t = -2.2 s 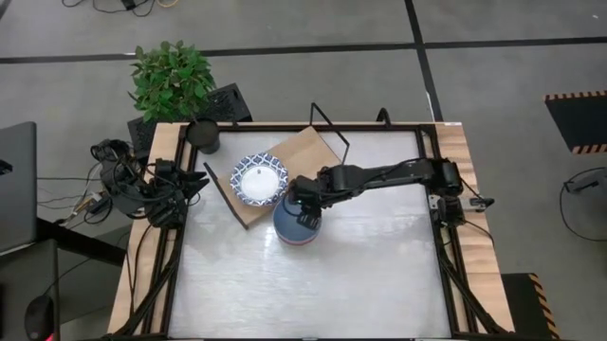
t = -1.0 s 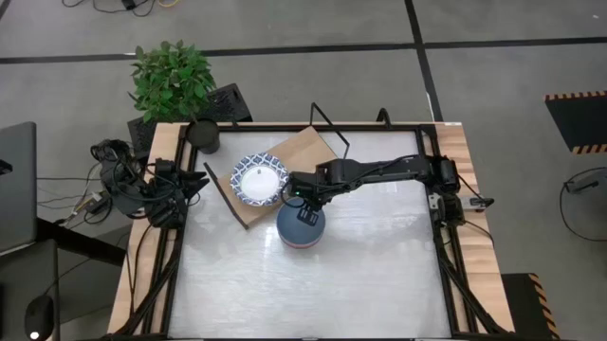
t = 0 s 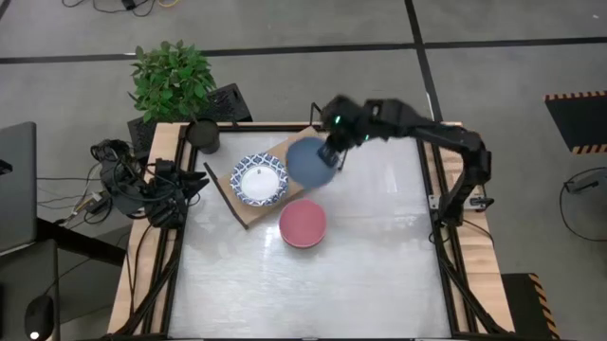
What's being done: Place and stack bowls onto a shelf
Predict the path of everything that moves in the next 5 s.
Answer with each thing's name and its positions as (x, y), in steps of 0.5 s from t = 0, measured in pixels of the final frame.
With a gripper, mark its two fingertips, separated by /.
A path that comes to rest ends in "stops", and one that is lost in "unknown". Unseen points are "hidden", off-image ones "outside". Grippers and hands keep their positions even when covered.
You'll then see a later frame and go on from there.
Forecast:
blue bowl: (311, 162) (305, 154) (299, 147) stops
robot's right gripper: (326, 144)/(327, 143) (317, 125)/(317, 125) (314, 135)/(314, 135) (315, 136)/(316, 136) (316, 136)/(317, 136) (314, 136)/(316, 135) (315, 123)/(318, 122) (326, 173)/(328, 169) (311, 207)/(313, 195) (309, 208)/(312, 198) (310, 203)/(310, 202)

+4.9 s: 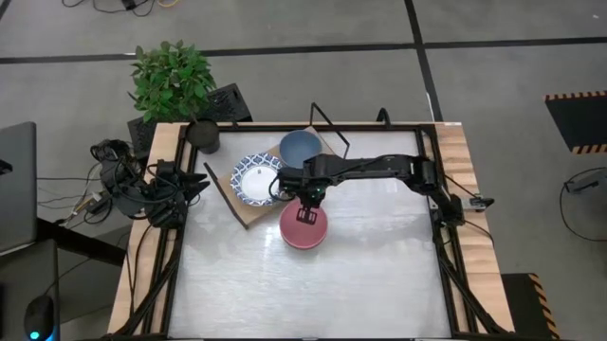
pink bowl: (303, 224) (304, 221) (305, 190) (302, 140) (300, 138) (302, 142) stops
robot's right gripper: (310, 203)/(310, 202) (312, 199)/(312, 198) (317, 170)/(317, 169) (318, 123)/(319, 123) (314, 125)/(314, 125) (317, 130)/(317, 130) (319, 131)/(319, 131) (316, 131)/(318, 130) (314, 133)/(317, 131) (312, 126)/(319, 120) (310, 117)/(310, 117)

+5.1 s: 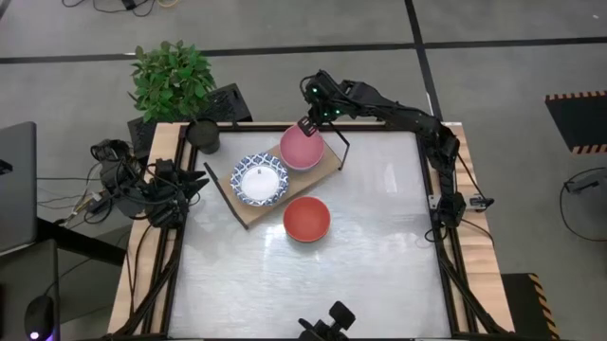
red-orange bowl: (306, 219) (306, 219) (306, 219) (306, 219) (306, 219) (308, 216) (309, 214) (306, 215) (303, 195) (299, 138) (303, 142)
robot's right gripper: (310, 117)/(310, 117) (308, 127)/(309, 127) (311, 139)/(312, 138) (320, 196)/(322, 191) (314, 200)/(317, 192) (316, 199)/(318, 195) (318, 195)/(318, 195) (312, 197)/(313, 196) (312, 174)/(312, 174) (315, 126)/(315, 126) (317, 131)/(318, 131)

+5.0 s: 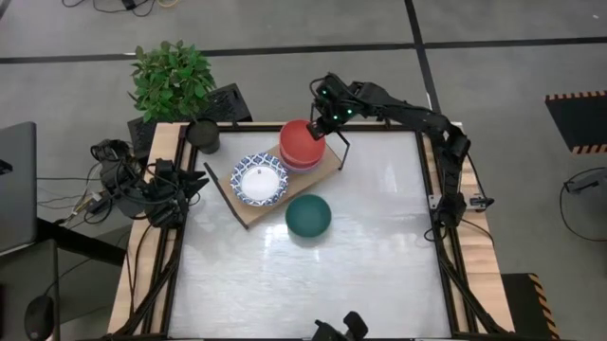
robot's right gripper: (317, 131)/(318, 131) (320, 133)/(320, 132) (319, 131)/(320, 130) (317, 131)/(318, 129) (314, 133)/(318, 129) (317, 129)/(322, 124) (321, 128)/(321, 128) (327, 132)/(328, 132) (327, 134)/(327, 134) (325, 136)/(325, 136) (324, 142)/(325, 141)

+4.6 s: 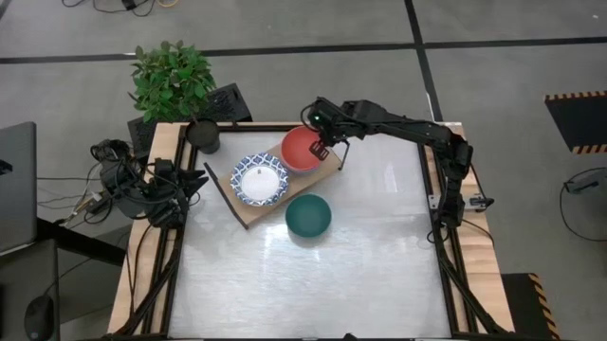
dark green bowl: (308, 216) (308, 216) (308, 216) (308, 216) (308, 216) (308, 216) (313, 221) (315, 210) (319, 141) (309, 126) (305, 138)
robot's right gripper: (324, 136)/(325, 135) (323, 141)/(324, 140) (323, 145)/(324, 144) (332, 176)/(335, 171) (325, 205)/(329, 198) (321, 207)/(327, 201) (324, 209)/(326, 207) (324, 203)/(324, 202) (332, 128)/(332, 127) (319, 120)/(320, 120) (318, 130)/(319, 130)

